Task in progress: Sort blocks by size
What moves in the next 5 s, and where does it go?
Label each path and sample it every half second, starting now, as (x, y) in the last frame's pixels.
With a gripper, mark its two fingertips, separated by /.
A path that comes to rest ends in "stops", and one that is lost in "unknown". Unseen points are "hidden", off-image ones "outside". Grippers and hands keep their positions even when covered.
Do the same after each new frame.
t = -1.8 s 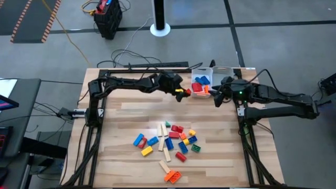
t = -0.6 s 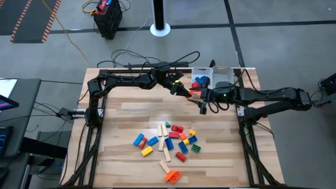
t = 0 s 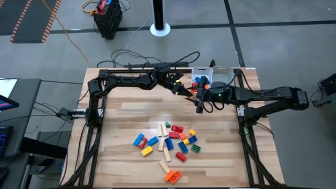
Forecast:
small red-orange brick: (191, 95) hidden hidden hidden (224, 90) hidden hidden hidden hidden hidden hidden
robot's left gripper: (192, 95)/(192, 95) (192, 93)/(192, 93) (188, 86)/(189, 86) (176, 88)/(179, 92) (165, 98)/(167, 103) (165, 111)/(165, 118) (169, 118)/(169, 124) (169, 120)/(167, 126) (170, 122)/(168, 128) (168, 123)/(167, 127) (167, 123)/(167, 124)
robot's right gripper: (185, 98)/(187, 89) (188, 97)/(189, 91) (204, 90)/(207, 86) (220, 86)/(223, 84) (214, 87)/(220, 84) (204, 90)/(209, 85) (201, 90)/(205, 84) stops

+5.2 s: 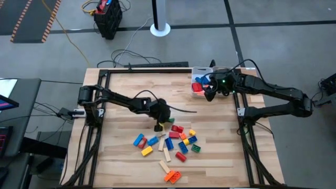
green triangular block: (171, 120) (182, 106) (191, 99) (192, 96) (194, 93) (195, 90) (198, 88) hidden hidden hidden hidden
robot's left gripper: (170, 121)/(169, 121) (180, 108)/(180, 108) (189, 102)/(189, 102) (192, 97)/(192, 98) (193, 95)/(193, 95) (193, 95)/(193, 95) (191, 93)/(192, 96) (181, 95)/(182, 99) (168, 99)/(170, 103) (155, 112)/(157, 116) (147, 126)/(148, 131)
robot's right gripper: (202, 89)/(207, 84) (204, 93)/(209, 88) (196, 93)/(198, 88) (191, 95)/(192, 89) (191, 96)/(192, 90) (192, 93)/(192, 90) (192, 92)/(193, 89) (206, 86)/(208, 85) (213, 85)/(216, 84) (213, 85)/(218, 83) (215, 85)/(221, 82)

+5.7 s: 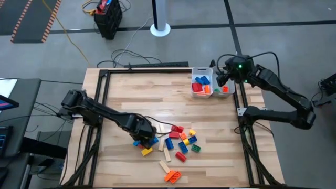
red oblong block: (142, 142) hidden hidden hidden (165, 108) (180, 96) (195, 84) (198, 79) (199, 87) stops
robot's left gripper: (140, 138)/(145, 142) (142, 140)/(146, 143) (144, 143)/(144, 143) (150, 128)/(150, 128) (165, 108)/(165, 108) (184, 95)/(184, 95) (198, 84)/(198, 84) (198, 80)/(199, 81) (191, 82)/(193, 86) (184, 85)/(186, 89) (180, 103)/(181, 108)
robot's right gripper: (216, 73)/(222, 68) (214, 73)/(220, 68) (214, 73)/(220, 68) (212, 74)/(218, 69) (205, 81)/(211, 77) (215, 79)/(223, 76) (212, 83)/(219, 81) (207, 87)/(214, 84) (208, 88)/(215, 83) (203, 107)/(206, 100) (200, 121)/(201, 114)

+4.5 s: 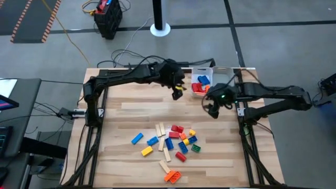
small yellow block: (192, 132) (192, 132) (192, 132) (192, 132) hidden hidden hidden hidden hidden hidden (216, 90)
robot's left gripper: (184, 85)/(186, 89) (180, 103)/(181, 108) (160, 103)/(163, 107) (137, 94)/(141, 96) (133, 92)/(137, 93) (133, 93)/(137, 94) (136, 89)/(141, 91) (140, 85)/(145, 87) (161, 107)/(163, 111) (171, 126)/(172, 131) (176, 130)/(177, 137)
robot's right gripper: (203, 107)/(206, 100) (200, 121)/(201, 114) (196, 129)/(196, 121) (191, 134)/(191, 126) (190, 136)/(191, 129) (192, 132)/(192, 129) (195, 114)/(196, 111) (215, 86)/(218, 84) (218, 84)/(224, 81) stops

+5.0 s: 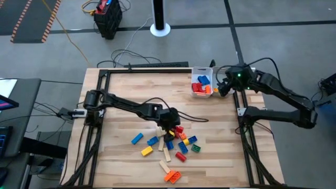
red rectangular block: (174, 135) (175, 131) (176, 126) (179, 119) (191, 91) (197, 84) stops
small red cube: (174, 128) (176, 124) (178, 119) (180, 115) (180, 115) (180, 115) (180, 115) (180, 115) (180, 115) hidden hidden
robot's left gripper: (176, 130)/(177, 137) (174, 131)/(174, 138) (172, 132)/(172, 136) (177, 119)/(178, 123) (190, 90)/(192, 93) (195, 87)/(198, 89) (194, 90)/(196, 95) (188, 109)/(189, 114) (176, 107)/(181, 110) (177, 114)/(184, 118) (176, 115)/(183, 118)
robot's right gripper: (217, 85)/(222, 80) (215, 87)/(220, 83) (215, 87)/(220, 83) (216, 87)/(221, 83) (214, 88)/(220, 84) (213, 89)/(219, 86) (215, 88)/(222, 85) (220, 85)/(226, 81) (218, 87)/(224, 82) (217, 87)/(223, 82) (216, 88)/(222, 84)

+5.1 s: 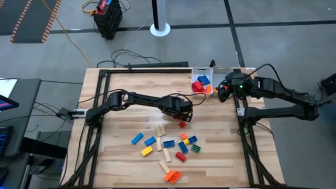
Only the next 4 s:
small red cube: hidden hidden hidden (194, 99) (202, 92) (204, 91) (206, 90) (207, 92) (207, 93)
robot's left gripper: (176, 115)/(184, 118) (176, 116)/(180, 118) (178, 107)/(181, 109) (192, 100)/(194, 101) (201, 95)/(201, 96) (203, 95)/(203, 96) (205, 94)/(204, 95) (205, 95)/(205, 95) (205, 89)/(205, 90)
robot's right gripper: (216, 88)/(221, 84) (215, 88)/(221, 83) (216, 87)/(222, 83) (215, 94)/(219, 88) (207, 96)/(209, 86) (202, 97)/(204, 87) (201, 95)/(202, 85) (197, 95)/(198, 89) (201, 92)/(202, 89)

